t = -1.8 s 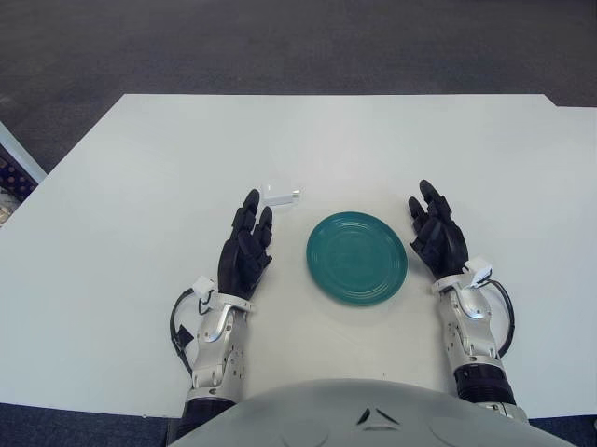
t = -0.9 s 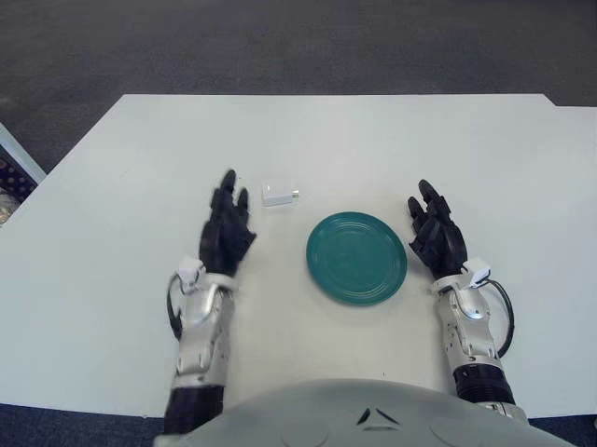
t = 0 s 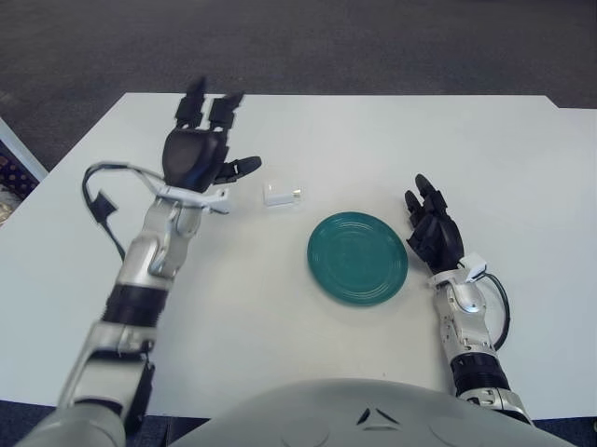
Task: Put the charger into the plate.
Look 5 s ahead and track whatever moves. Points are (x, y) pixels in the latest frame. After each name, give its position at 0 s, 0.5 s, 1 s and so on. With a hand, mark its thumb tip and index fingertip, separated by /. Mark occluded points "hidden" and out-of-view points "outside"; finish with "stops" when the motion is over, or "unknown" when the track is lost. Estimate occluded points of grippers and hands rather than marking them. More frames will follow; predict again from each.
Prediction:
left robot hand: (260, 161)/(243, 93) (270, 170)/(277, 109) (265, 197)/(283, 148) (266, 195)/(281, 149) (268, 193)/(280, 151) (270, 192)/(278, 152) (273, 196)/(280, 159) (275, 202)/(281, 166) (276, 210)/(284, 175) (280, 206)/(284, 174) (284, 203)/(284, 173)

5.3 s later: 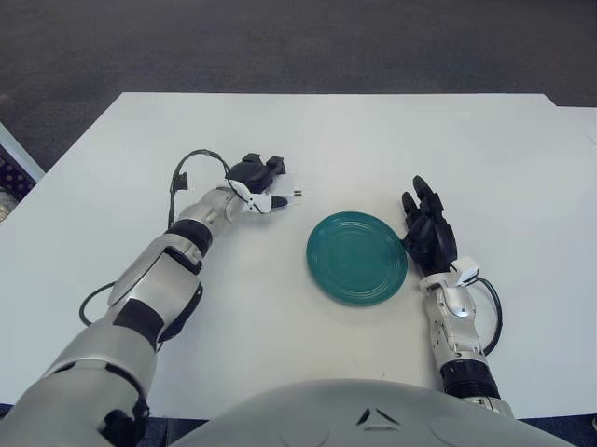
white charger: (280, 190) (281, 184) (284, 175) (304, 179) (336, 196) (354, 216) (353, 237) (348, 242) (346, 246) (346, 249) (349, 251)
left robot hand: (286, 201)/(284, 172) (287, 201)/(284, 167) (289, 195)/(288, 158) (305, 201)/(312, 161) (329, 219)/(350, 176) (344, 239)/(373, 196) (341, 259)/(373, 218) (336, 262)/(366, 224) (334, 266)/(364, 229) (336, 268)/(365, 230) (342, 261)/(373, 222)

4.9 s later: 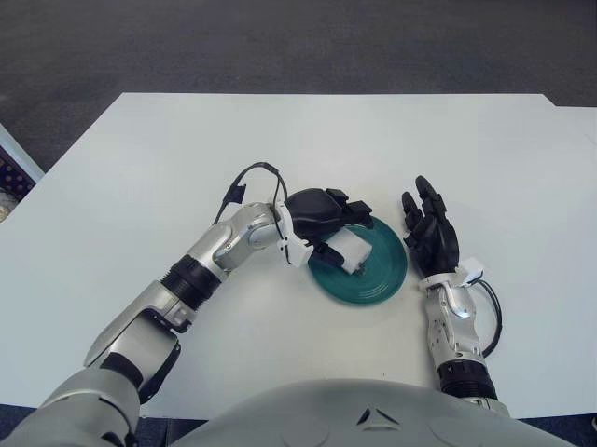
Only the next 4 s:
left robot hand: (342, 262)/(372, 224) (340, 256)/(378, 210) (334, 232)/(364, 185) (290, 145)/(285, 128) (285, 157)/(278, 140) (279, 169)/(271, 153) (281, 173)/(274, 158) (279, 169)/(273, 155) (288, 180)/(284, 165)
right robot hand: (406, 193)/(420, 177) (402, 192)/(417, 175) (402, 184)/(417, 168) stops

